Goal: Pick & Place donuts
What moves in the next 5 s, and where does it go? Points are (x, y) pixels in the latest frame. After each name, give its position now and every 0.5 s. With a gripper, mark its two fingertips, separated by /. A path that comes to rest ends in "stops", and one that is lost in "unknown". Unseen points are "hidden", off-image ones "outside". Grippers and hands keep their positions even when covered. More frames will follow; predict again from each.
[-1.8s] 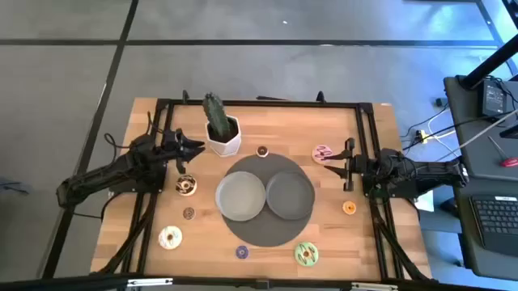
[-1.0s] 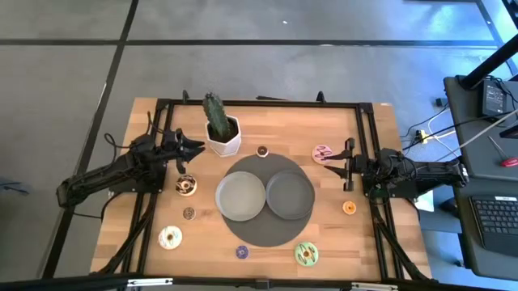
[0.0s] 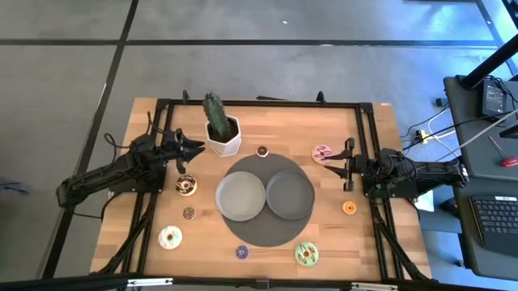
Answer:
robot's right gripper: (324, 166)/(324, 159) (324, 166)/(324, 159) (324, 166)/(324, 159) (323, 162)/(325, 155) (324, 166)/(324, 159) (325, 155)/(327, 145) (326, 145)/(332, 137) (327, 146)/(335, 142) (324, 152)/(332, 148) (326, 153)/(330, 150) (306, 158)/(306, 157)

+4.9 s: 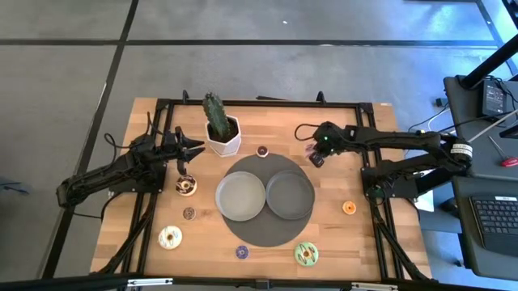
pink striped donut: (316, 151) (305, 165) (295, 178) (290, 183) stops
robot's left gripper: (204, 143)/(205, 148) (204, 143)/(205, 148) (204, 143)/(205, 148) (204, 143)/(205, 148) (204, 143)/(205, 148) (204, 143)/(205, 148) (204, 143)/(205, 148) (205, 144)/(205, 148) (205, 148)/(204, 153) (205, 159)/(207, 164) (185, 177)/(187, 181)
robot's right gripper: (313, 151)/(313, 150) (301, 176)/(301, 175) (295, 182)/(295, 180) (294, 179)/(294, 177) (293, 179)/(294, 176) (292, 180)/(294, 176) (292, 182)/(295, 174) (298, 179)/(301, 171) (301, 169)/(305, 161) stops

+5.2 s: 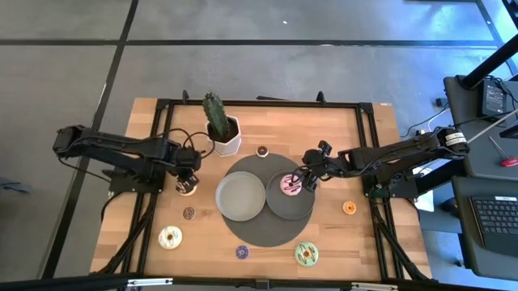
large chocolate drizzled donut: (186, 185) (186, 185) (186, 185) (186, 185) (186, 185) (193, 185) (212, 184) (236, 191) (261, 201) (271, 197) (271, 198)
robot's left gripper: (186, 172)/(189, 176) (185, 173)/(189, 177) (187, 173)/(193, 178) (181, 178)/(187, 183) (181, 179)/(185, 182) (181, 181)/(183, 182) (204, 176)/(204, 176) (235, 190)/(235, 190) (260, 192)/(260, 192) (269, 188)/(269, 188) (269, 190)/(269, 190)
robot's right gripper: (298, 169)/(302, 160) (299, 169)/(302, 160) (300, 169)/(304, 160) (300, 169)/(304, 160) (300, 169)/(304, 160) (300, 169)/(304, 160) (299, 169)/(302, 160) (286, 187)/(284, 176) (288, 196)/(284, 186) (284, 208)/(279, 198) (278, 205)/(274, 196)

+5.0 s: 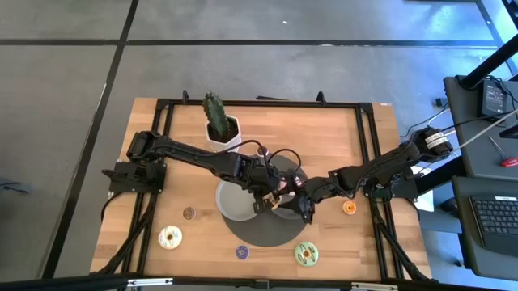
large chocolate drizzled donut: (271, 198) (271, 197) (273, 196) (275, 195) (278, 196) (279, 202) stops
robot's left gripper: (269, 190)/(269, 190) (270, 191)/(270, 191) (268, 191)/(268, 193) (264, 185)/(265, 191) (259, 170)/(262, 179) (260, 170)/(263, 179) (260, 171)/(263, 180) (259, 173)/(261, 181) (252, 177)/(255, 185) (255, 177)/(257, 184) (256, 179)/(259, 187)
robot's right gripper: (278, 205)/(274, 196) (277, 202)/(275, 199) (276, 199)/(276, 198) (280, 199)/(279, 198) (283, 200)/(283, 200) (284, 204)/(284, 204) (284, 205)/(284, 203) (284, 208)/(283, 199) (303, 221)/(300, 211) (309, 243)/(304, 234) (306, 251)/(304, 245)

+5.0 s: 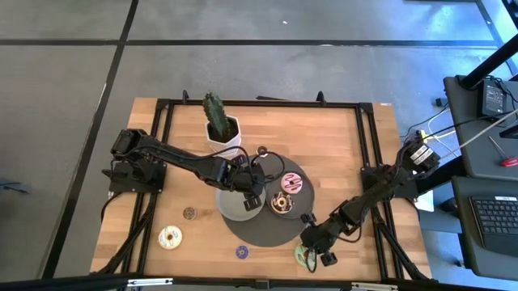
green striped donut: (306, 254) (307, 246) (307, 226) (304, 198) (303, 202) (299, 204) (297, 200) (297, 199) stops
robot's left gripper: (256, 179)/(259, 187) (257, 180)/(259, 187) (257, 182)/(259, 190) (257, 182)/(260, 190) (257, 184)/(259, 191) (257, 184)/(259, 191) (257, 183)/(259, 191) (257, 184)/(259, 192) (257, 185)/(259, 192) (252, 201)/(254, 209) (242, 214)/(243, 224)
robot's right gripper: (306, 251)/(304, 245) (304, 248)/(304, 246) (306, 212)/(306, 212) (305, 192)/(305, 192) (304, 197)/(304, 196) (297, 198)/(297, 198) (299, 195)/(299, 195) (298, 199)/(298, 198) (297, 196)/(297, 191) (300, 199)/(300, 193) (304, 206)/(304, 201)

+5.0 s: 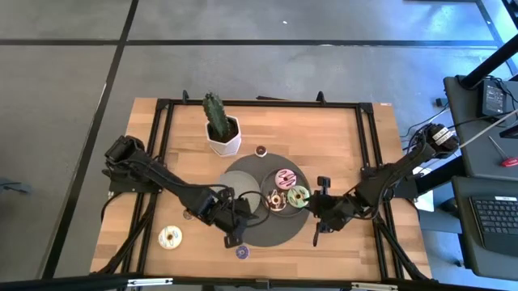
robot's left gripper: (242, 214)/(243, 224) (234, 217)/(236, 231) (204, 199)/(209, 210) (186, 197)/(193, 206) (187, 202)/(194, 211) (184, 205)/(190, 214) (187, 210)/(189, 214) (222, 192)/(223, 194) (233, 186)/(234, 188) stops
robot's right gripper: (304, 206)/(304, 201) (299, 203)/(300, 197) (294, 191)/(295, 185) (293, 187)/(294, 182) (292, 184)/(294, 179) (292, 184)/(294, 179) (292, 184)/(294, 179) (290, 181)/(292, 176) (290, 176)/(291, 171) stops

